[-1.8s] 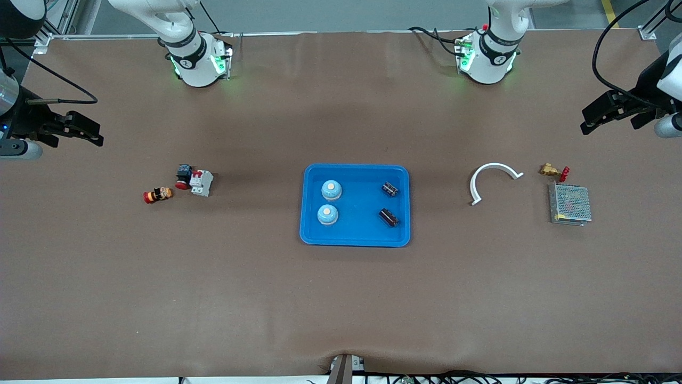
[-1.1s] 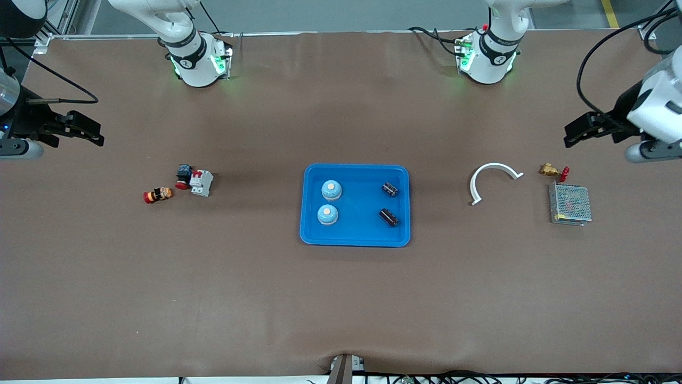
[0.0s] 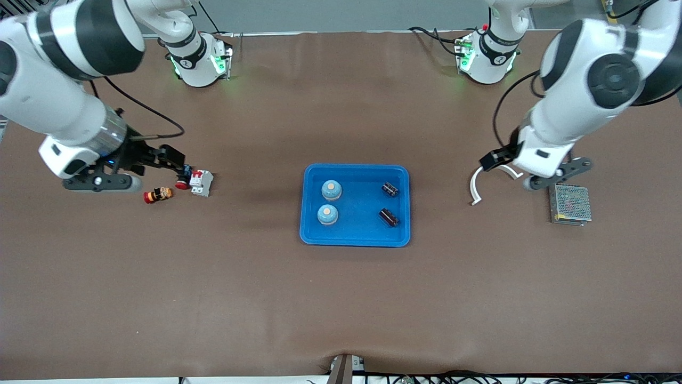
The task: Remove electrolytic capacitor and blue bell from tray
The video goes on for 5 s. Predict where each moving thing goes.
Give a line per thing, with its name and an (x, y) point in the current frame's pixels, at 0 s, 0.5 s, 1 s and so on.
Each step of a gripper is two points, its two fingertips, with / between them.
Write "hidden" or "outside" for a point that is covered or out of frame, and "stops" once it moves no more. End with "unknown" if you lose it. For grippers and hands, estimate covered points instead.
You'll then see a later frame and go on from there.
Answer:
short black electrolytic capacitor: (390, 189) (390, 189) (390, 189) (390, 189) (390, 189) hidden hidden hidden hidden hidden (536, 210)
robot's left gripper: (485, 168)/(518, 155) (429, 176)/(454, 159) (398, 189)/(414, 172) (390, 192)/(403, 177) (381, 192)/(394, 179) (383, 191)/(391, 183) (383, 191)/(389, 185) (386, 197)/(393, 190) (427, 206)/(434, 199) (476, 215)/(485, 209) (529, 213)/(539, 209)
robot's right gripper: (147, 172)/(184, 172) (193, 186)/(228, 186) (220, 204)/(252, 205) (237, 210)/(268, 211) (268, 205)/(298, 208) (289, 197)/(318, 201) (299, 199)/(328, 203) (308, 194)/(336, 196) (313, 193)/(341, 194) (316, 191)/(344, 191) (317, 189)/(344, 189)

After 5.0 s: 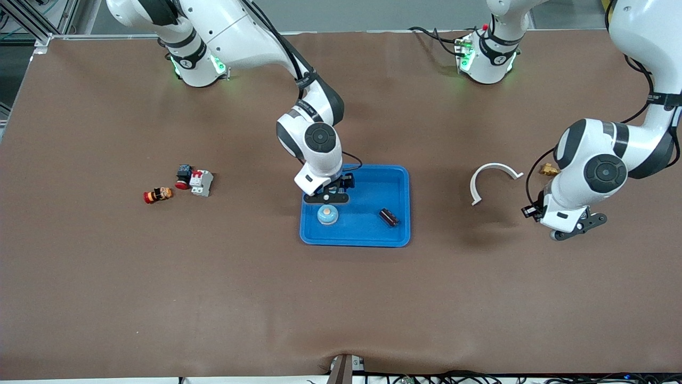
light blue bell: hidden hidden hidden hidden hidden hidden (324, 190) (279, 202) (234, 217) (191, 229) (172, 245)
robot's left gripper: (531, 212)/(541, 208) (527, 209)/(536, 206) (521, 206)/(530, 203) (520, 212)/(542, 204) (516, 222)/(545, 212) (462, 230)/(488, 214) (413, 229)/(437, 211) (391, 224)/(413, 205) (380, 220)/(396, 204) (379, 221)/(391, 209) (382, 218)/(388, 212)
robot's right gripper: (317, 189)/(344, 189) (319, 191)/(346, 190) (319, 191)/(346, 190) (321, 191)/(344, 191) (323, 192)/(342, 192) (323, 193)/(342, 193) (312, 190)/(333, 190) (271, 199)/(293, 197) (224, 219)/(246, 212) (182, 234)/(203, 223) (165, 251)/(185, 239)

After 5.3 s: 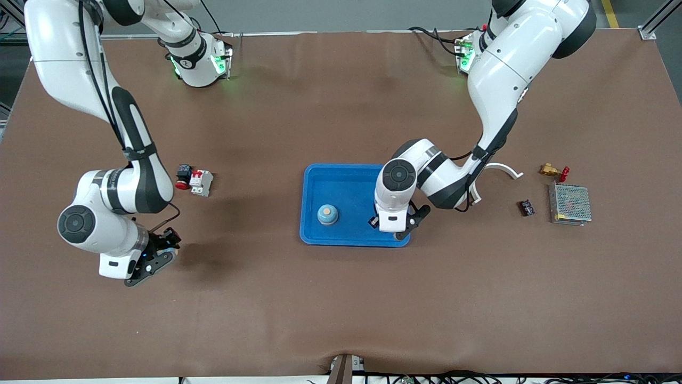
robot's left gripper: (381, 220)/(388, 214) (392, 227)/(400, 220) (460, 234)/(469, 228) (507, 229)/(515, 222) (503, 222)/(509, 216) (497, 224)/(511, 211) (502, 233)/(524, 214) (519, 237)/(547, 220) (539, 231)/(572, 216) (553, 220)/(590, 207) (559, 202)/(599, 191)
robot's right gripper: (157, 259)/(176, 247) (155, 264)/(172, 251) (156, 266)/(173, 252) (153, 267)/(170, 253) (155, 268)/(172, 254) (152, 270)/(173, 253) (153, 270)/(177, 251) (160, 269)/(187, 254) (182, 258)/(211, 251) (213, 241)/(243, 242) (253, 225)/(282, 231)

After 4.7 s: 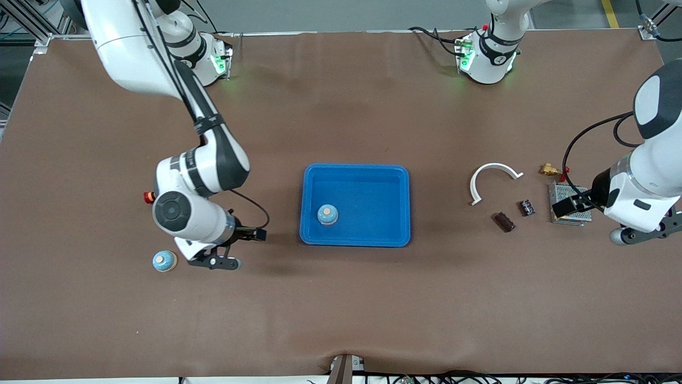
robot's left gripper: (558, 214)/(597, 202) (558, 200)/(598, 188) (555, 186)/(598, 178) (586, 158)/(633, 154) (590, 141)/(639, 137) (591, 135)/(638, 131) (587, 132)/(633, 127) stops
robot's right gripper: (230, 235)/(260, 237) (265, 222)/(294, 229) (295, 211)/(323, 220) (304, 212)/(331, 221) (309, 210)/(335, 218) (312, 210)/(338, 217) (311, 211)/(337, 218) (312, 212)/(338, 219) (313, 211)/(339, 218) (319, 214)/(337, 219) (314, 211)/(333, 216)

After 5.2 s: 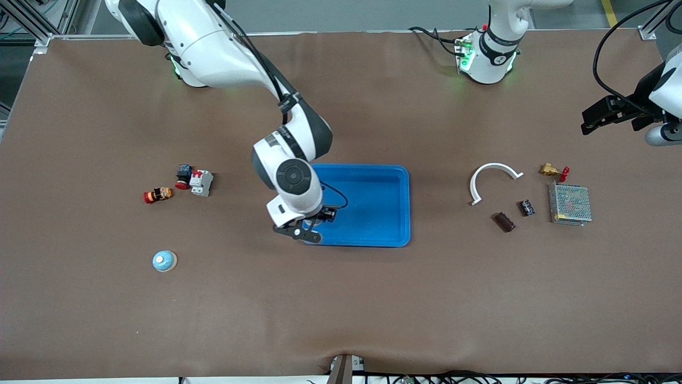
light blue bell: (317, 218) (262, 239) (223, 250) (191, 260) stops
robot's right gripper: (304, 214)/(323, 219) (251, 238)/(273, 237) (213, 254)/(234, 246) (179, 268)/(197, 256) (185, 269)/(202, 258) (189, 268)/(205, 256) (187, 269)/(204, 256) (182, 274)/(207, 257) (172, 264)/(200, 250) (137, 219)/(171, 205) (85, 146)/(127, 138)

